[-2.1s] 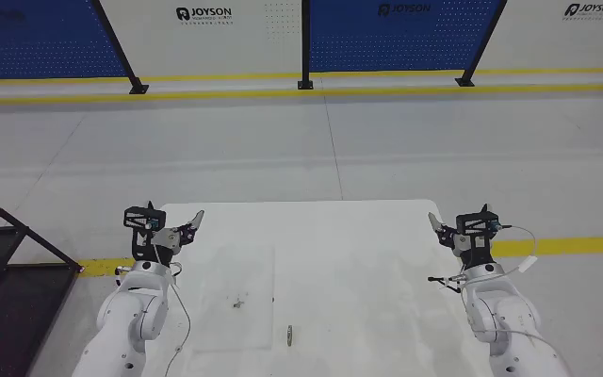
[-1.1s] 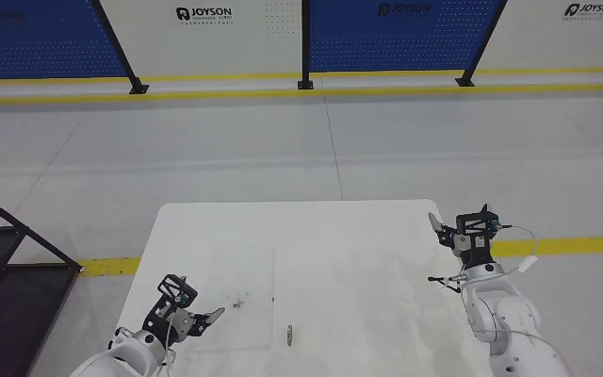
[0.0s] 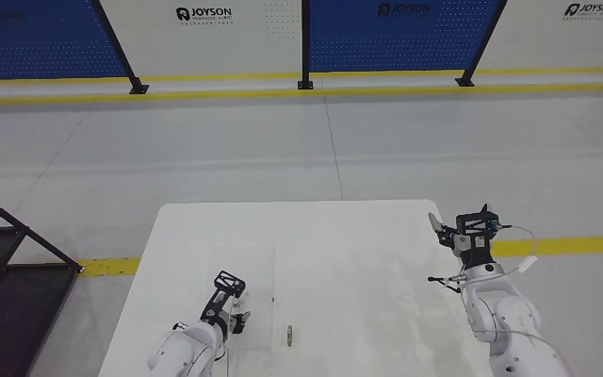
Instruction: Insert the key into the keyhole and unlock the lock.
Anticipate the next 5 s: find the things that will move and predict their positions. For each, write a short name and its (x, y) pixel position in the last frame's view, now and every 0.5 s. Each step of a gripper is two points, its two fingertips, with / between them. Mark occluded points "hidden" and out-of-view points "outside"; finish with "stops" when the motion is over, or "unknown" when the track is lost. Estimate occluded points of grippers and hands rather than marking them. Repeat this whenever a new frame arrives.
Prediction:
brass padlock: (289, 336) (289, 336) (289, 336) (289, 336) (289, 336) (289, 336) (289, 336) (289, 336) (289, 336) (290, 333) (297, 313)
robot's left gripper: (218, 300)/(252, 318) (227, 297)/(248, 308) (235, 298)/(239, 300) (236, 292)/(236, 292) (238, 296)/(238, 296) (229, 311)/(229, 312) stops
robot's right gripper: (426, 216)/(486, 208) (426, 216)/(486, 208) (426, 216)/(486, 208) (426, 216)/(486, 208) (426, 216)/(486, 208) (358, 271)/(410, 238) outside/(312, 324) (279, 367)/(311, 316) (278, 348)/(294, 323) (282, 338)/(288, 329) (288, 310)/(289, 309)

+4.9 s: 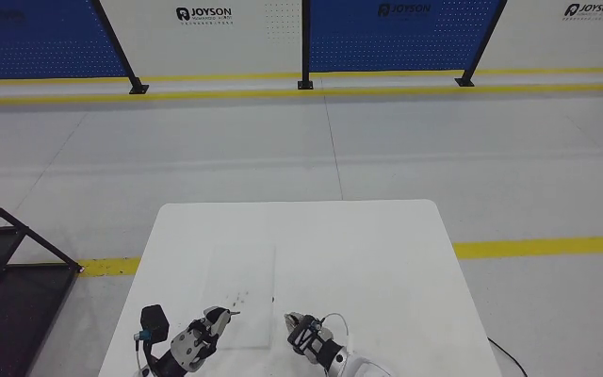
small silver key: (233, 313) (243, 315) (244, 315) (251, 308) (270, 298) (292, 282) (299, 280) (301, 279) (300, 276) stops
brass padlock: (291, 321) (321, 279) (325, 278) (328, 272) stops
robot's left gripper: (229, 310)/(229, 311) (238, 312)/(238, 312) (240, 313)/(240, 313) (239, 303)/(240, 303) (268, 299)/(268, 299) (285, 280)/(285, 280) (292, 278)/(292, 278) (294, 277)/(294, 277) stops
robot's right gripper: (286, 319)/(287, 318) (317, 278)/(317, 277) (322, 275)/(323, 274) (315, 266)/(316, 265) stops

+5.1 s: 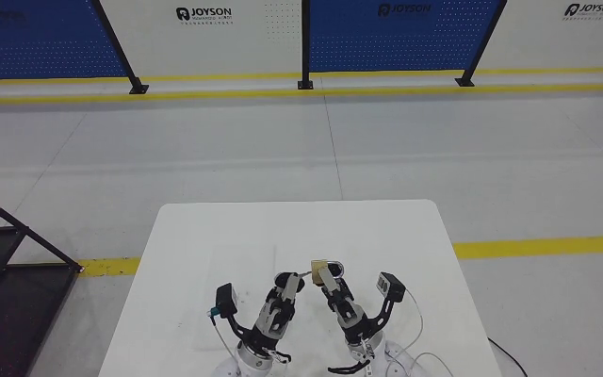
robot's left gripper: (296, 273)/(296, 273) (295, 275)/(295, 275) (296, 274)/(296, 274) (297, 273)/(298, 274) (296, 273)/(296, 274) (295, 274)/(295, 275) (295, 273)/(298, 279) (289, 273)/(292, 278) (294, 276)/(296, 281) (298, 282)/(298, 282) (298, 288)/(298, 289)
robot's right gripper: (319, 267)/(319, 267) (319, 267)/(319, 267) (319, 267)/(319, 267) (316, 266)/(316, 265) (314, 268)/(314, 268) (310, 273)/(310, 272) (309, 273)/(309, 273) (313, 271)/(313, 270) (312, 271)/(312, 270) (308, 276)/(308, 276) (308, 278)/(308, 277)

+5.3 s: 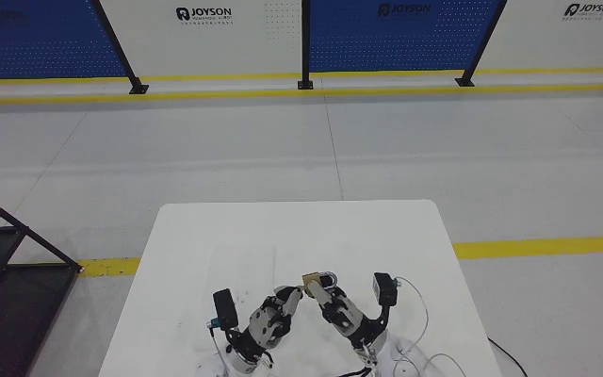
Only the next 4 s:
small silver key: (305, 287) (305, 290) (306, 291) (305, 288) (292, 294) (255, 330) (249, 337) (252, 332) (254, 329)
brass padlock: (318, 283) (318, 285) (320, 287) (321, 285) (303, 288) (260, 320) (252, 328) (257, 322) (261, 318)
robot's left gripper: (299, 289)/(300, 289) (300, 292)/(301, 293) (300, 291)/(300, 291) (276, 277)/(297, 300) (210, 276)/(233, 333) (166, 282)/(196, 328) stops
robot's right gripper: (307, 282)/(307, 281) (309, 285)/(309, 284) (307, 286)/(307, 286) (316, 280)/(316, 279) (293, 289)/(293, 289) (252, 325)/(253, 325) (238, 339)/(249, 329) (232, 343)/(265, 311) (246, 343)/(281, 297)

